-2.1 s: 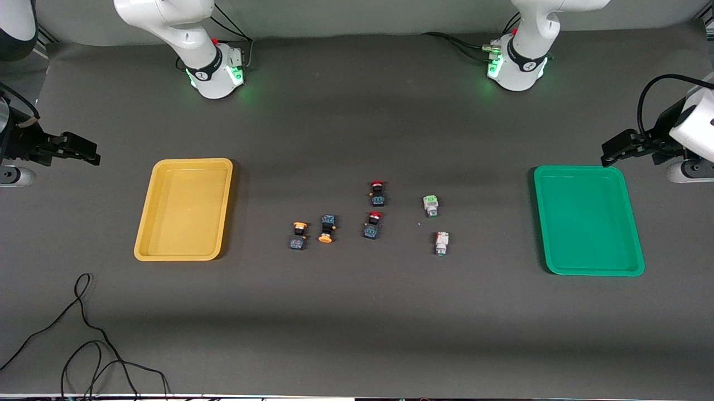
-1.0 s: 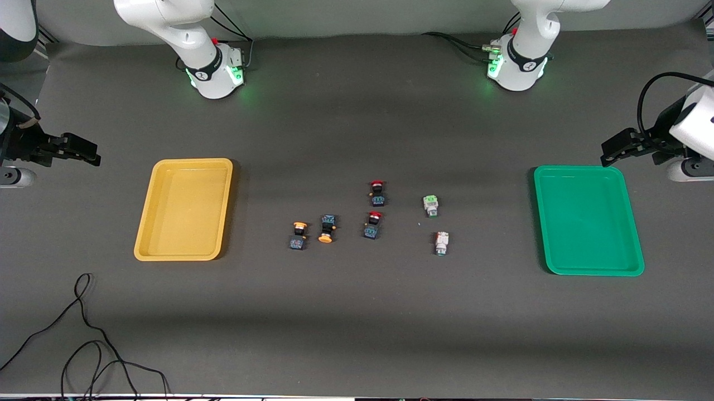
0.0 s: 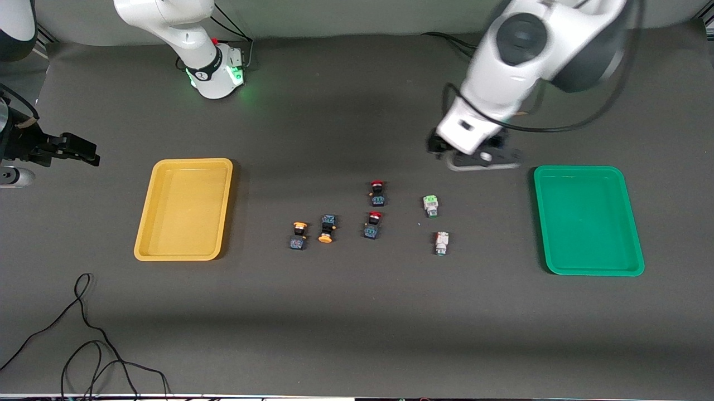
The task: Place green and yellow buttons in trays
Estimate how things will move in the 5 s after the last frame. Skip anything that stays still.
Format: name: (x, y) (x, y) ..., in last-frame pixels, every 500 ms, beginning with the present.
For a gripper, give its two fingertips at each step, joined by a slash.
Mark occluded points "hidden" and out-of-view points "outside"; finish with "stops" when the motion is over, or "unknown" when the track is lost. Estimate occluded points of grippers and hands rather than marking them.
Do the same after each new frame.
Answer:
yellow-capped black button: (298, 235) (298, 235) (298, 235) (298, 235) (298, 235) (278, 229) (257, 223) (235, 217) (185, 215) (198, 214) (202, 215)
green and white button: (431, 205) (431, 205) (431, 205) (431, 205) (431, 205) (474, 203) (520, 200) (566, 197) (587, 213) (572, 227) (572, 228)
robot's left gripper: (440, 156)/(479, 154) (414, 173)/(449, 168) (408, 191)/(438, 189) (411, 197)/(439, 195) (424, 209)/(444, 206) (423, 210)/(436, 208) (435, 197)/(449, 194) (551, 197)/(566, 196) (575, 216)/(589, 217) (566, 229)/(580, 229) (570, 231)/(602, 232)
robot's right gripper: (52, 163)/(96, 162) (83, 163)/(122, 164) (177, 187)/(213, 194) (232, 214)/(265, 221) (268, 231)/(298, 236) (286, 239)/(314, 243) (290, 242)/(304, 244) (230, 226)/(244, 227) (172, 225)/(185, 224) (196, 222)/(208, 221) (194, 222)/(211, 221)

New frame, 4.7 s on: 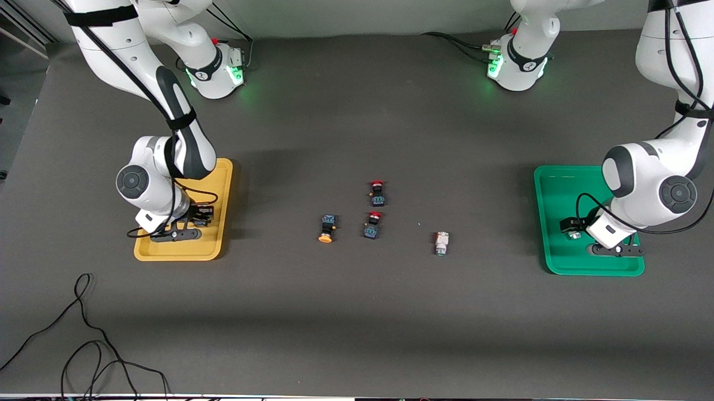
yellow-capped black button: (327, 228) (327, 228) (327, 228) (327, 228) (329, 227) (332, 225) (328, 226) (276, 220) (197, 211) (165, 209) (167, 213)
white button with reddish markings: (442, 243) (442, 243) (442, 243) (442, 243) hidden hidden hidden hidden (638, 223) (628, 227) (612, 232)
robot's left gripper: (564, 231)/(590, 231) (584, 224)/(619, 226) (478, 220)/(514, 218) (423, 222)/(455, 222) (423, 233)/(452, 233) (427, 239)/(453, 239) (435, 241)/(446, 241) (494, 222)/(507, 221) (634, 208)/(647, 208) (608, 228)/(620, 229) (606, 234)/(627, 234)
robot's right gripper: (197, 222)/(209, 221) (185, 218)/(212, 215) (180, 206)/(212, 207) (278, 208)/(309, 213) (303, 220)/(332, 224) (312, 226)/(339, 231) (320, 231)/(333, 233) (276, 221)/(290, 223) (183, 213)/(198, 213) (156, 217)/(170, 215) (167, 218)/(180, 215)

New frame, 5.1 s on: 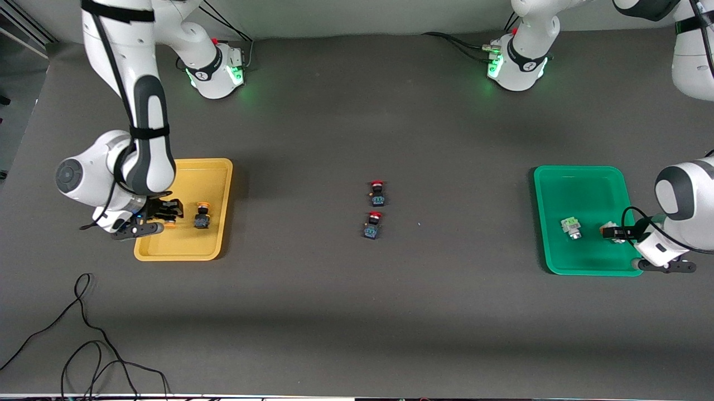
robot's left gripper: (606, 235)/(631, 236) (636, 215)/(675, 215) (639, 179)/(687, 178) (603, 161)/(654, 162) (585, 161)/(632, 162) (607, 156)/(655, 155) (594, 154)/(642, 155) (599, 154)/(649, 154) stops
robot's right gripper: (170, 219)/(182, 216) (177, 223)/(189, 220) (155, 226)/(181, 219) (110, 217)/(140, 208) (36, 177)/(76, 171) (39, 168)/(82, 165) (57, 167)/(100, 167) (41, 181)/(84, 181) (23, 174)/(68, 172) (30, 167)/(75, 163) (45, 161)/(89, 157)

